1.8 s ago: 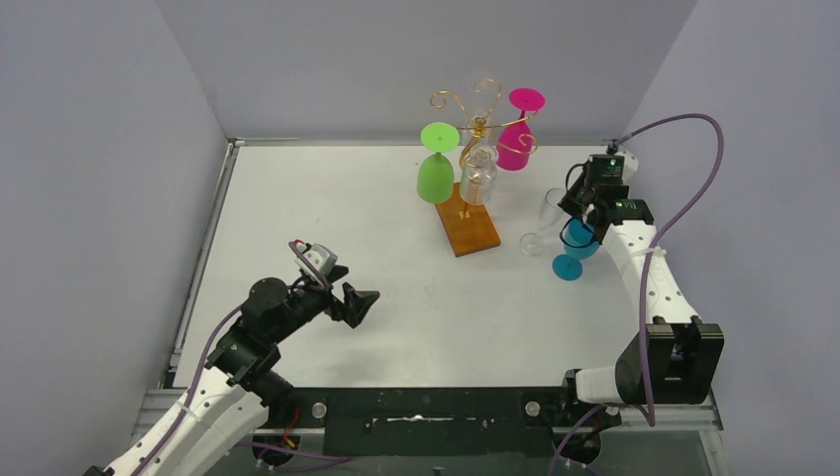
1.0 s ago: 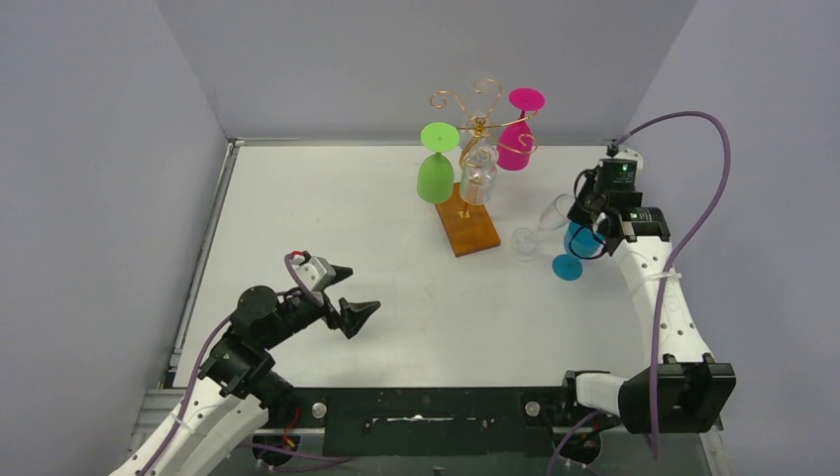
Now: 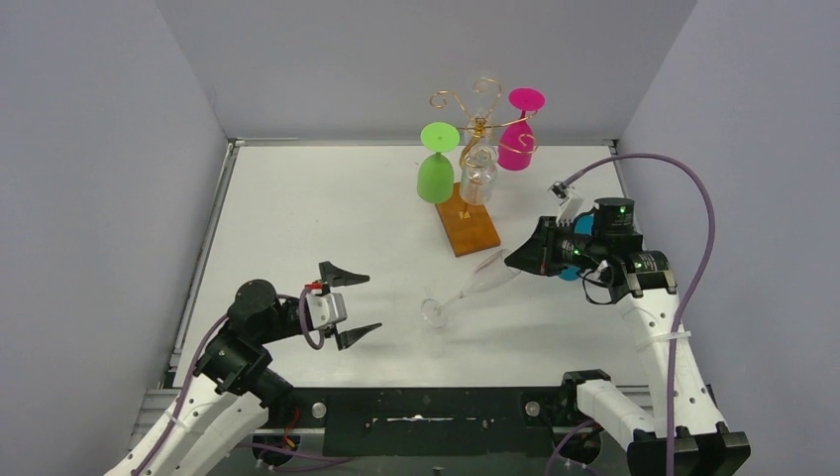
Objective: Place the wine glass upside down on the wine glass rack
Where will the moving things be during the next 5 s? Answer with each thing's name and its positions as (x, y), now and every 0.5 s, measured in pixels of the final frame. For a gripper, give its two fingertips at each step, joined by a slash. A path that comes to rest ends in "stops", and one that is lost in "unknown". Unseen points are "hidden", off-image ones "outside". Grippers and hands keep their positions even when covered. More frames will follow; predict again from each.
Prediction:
clear champagne flute: (476, 280) (452, 293) (437, 301) (435, 300) (434, 299) (425, 289) (411, 273) (402, 265) (396, 259) (402, 262) (402, 263)
robot's left gripper: (371, 281)/(382, 321) (382, 310)/(382, 330) (386, 325)/(384, 340) (386, 341)/(385, 343) (385, 346)/(384, 348) (385, 346)/(385, 348) (386, 335)/(386, 336) (390, 314)/(390, 315) (394, 294)/(394, 295) (397, 286)/(397, 286) (396, 283)/(396, 284)
robot's right gripper: (506, 261)/(506, 261) (480, 269)/(480, 268) (461, 272)/(461, 272) (457, 270)/(457, 270) (458, 267)/(463, 263) (465, 262)/(475, 254) (470, 252)/(484, 245) (471, 255)/(483, 245) (439, 269)/(446, 260) (417, 281)/(423, 275) (411, 278)/(413, 276)

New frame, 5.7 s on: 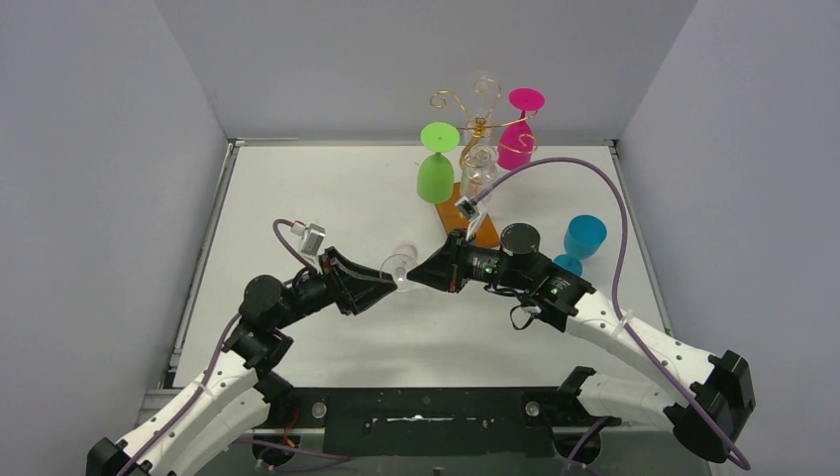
clear champagne flute: (402, 266) (437, 251) (472, 237) (505, 221) (526, 195) (547, 169) (547, 143) (544, 138) (530, 136) (525, 134) (515, 146)
robot's left gripper: (393, 277)/(396, 283) (376, 264)/(390, 277) (363, 264)/(388, 288) stops
robot's right gripper: (409, 274)/(410, 274) (440, 261)/(441, 261) (472, 252)/(473, 252) (514, 226)/(515, 226) (540, 201)/(540, 201) (553, 165)/(553, 165) (553, 139)/(553, 140) (549, 134)/(549, 135) (534, 130)/(534, 131) (529, 128)/(529, 129) (517, 138)/(518, 139)

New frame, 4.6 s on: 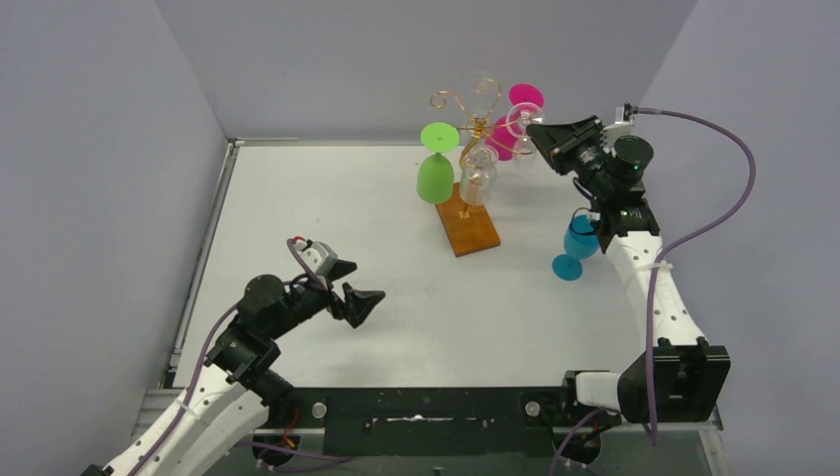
clear champagne flute: (525, 134) (513, 147) (517, 150) (521, 151) (526, 150) (532, 149) (529, 157) (522, 168) stops
robot's right gripper: (527, 128)/(527, 129) (517, 138)/(517, 139) (520, 142)/(520, 143) (526, 145)/(526, 146) (530, 146)/(531, 146) (538, 141)/(539, 142) (542, 141)/(543, 145) (544, 143)/(551, 161) (566, 183)/(582, 202) (569, 216)/(580, 226) (567, 229)/(573, 232)

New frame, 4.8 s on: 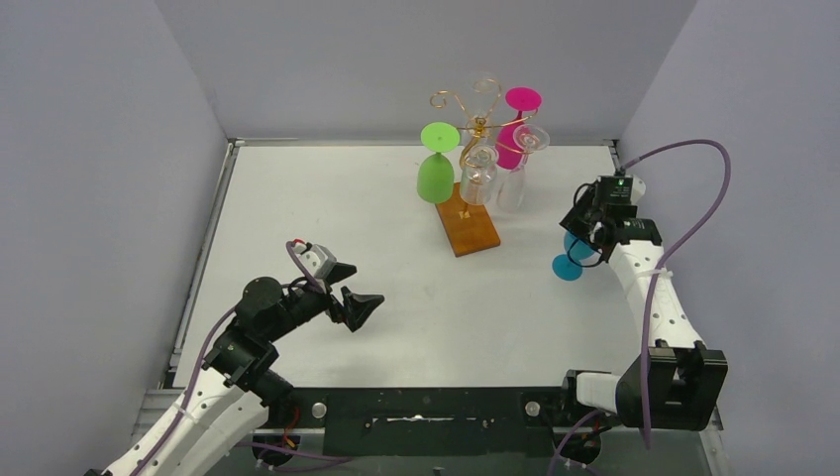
blue wine glass: (579, 247) (578, 253) (565, 260) (524, 268) (482, 280) (452, 288) (449, 292) (436, 278) (426, 270) (386, 237) (350, 192)
robot's left gripper: (358, 269)/(383, 296) (358, 269)/(383, 297) (358, 268)/(381, 303) (373, 271)/(386, 314) (397, 283)/(395, 318) (400, 303)/(397, 325) (401, 321)/(401, 321) (398, 324)/(398, 324) (396, 320)/(396, 320) (389, 267)/(389, 267) (352, 196)/(352, 196)
robot's right gripper: (567, 224)/(577, 231) (570, 231)/(571, 232) (570, 240)/(570, 240) (521, 256)/(521, 256) (483, 274)/(483, 273) (474, 271)/(474, 271) (469, 271)/(469, 270) (467, 253)/(469, 252) (481, 227)/(495, 228) (495, 224)/(515, 224) (501, 227)/(524, 226)

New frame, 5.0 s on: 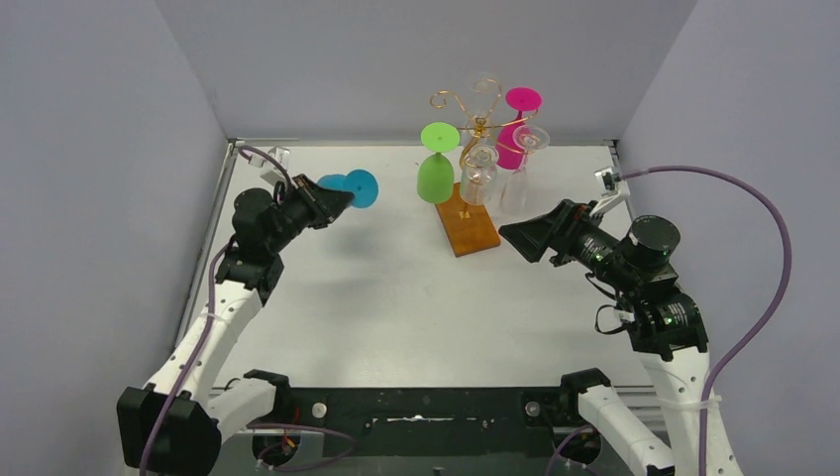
blue wine glass: (348, 189) (365, 139) (385, 112) (408, 111) (429, 112) (443, 112) (449, 107) (449, 103) (449, 101) (446, 100) (440, 99)
robot's left gripper: (352, 194)/(352, 194) (365, 125)/(365, 125) (386, 104)/(386, 104) (410, 101)/(410, 101) (426, 105)/(426, 105) (436, 105)/(436, 105) (442, 99)/(442, 99) (442, 94)/(442, 94) (441, 92)/(441, 92) (438, 91)/(438, 91) (431, 87)/(431, 87)
robot's right gripper: (501, 227)/(524, 226) (509, 214)/(533, 213) (512, 201)/(537, 201) (518, 190)/(544, 191) (521, 179)/(550, 182) (522, 173)/(553, 176) (524, 171)/(555, 175) (525, 170)/(556, 174) (522, 167)/(554, 171) stops

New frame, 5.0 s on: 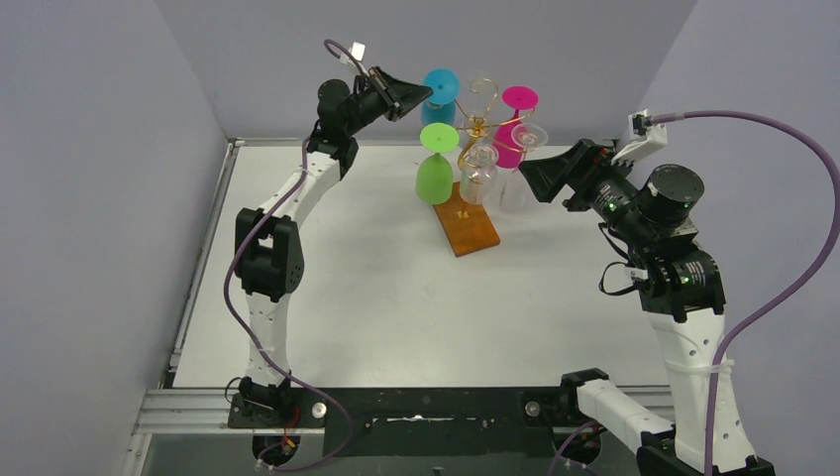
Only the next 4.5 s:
blue wine glass: (440, 99) (440, 99) (438, 100) (436, 102) (434, 110) (430, 122) (437, 129) stops
robot's left gripper: (431, 87)/(431, 87) (430, 87)/(430, 87) (426, 90)/(426, 90) (424, 93)/(424, 93) (422, 97)/(422, 97) (420, 97)/(420, 96) (411, 106)/(414, 103) (360, 118)/(380, 117) (314, 168)/(342, 176) (333, 221)/(358, 223)
robot's right gripper: (523, 163)/(555, 167) (524, 161)/(556, 164) (524, 160)/(556, 163) (524, 160)/(556, 163) (524, 160)/(556, 164) (525, 160)/(557, 163) (524, 165)/(556, 168) (522, 184)/(554, 187) (529, 198)/(561, 207) (530, 220)/(561, 232)

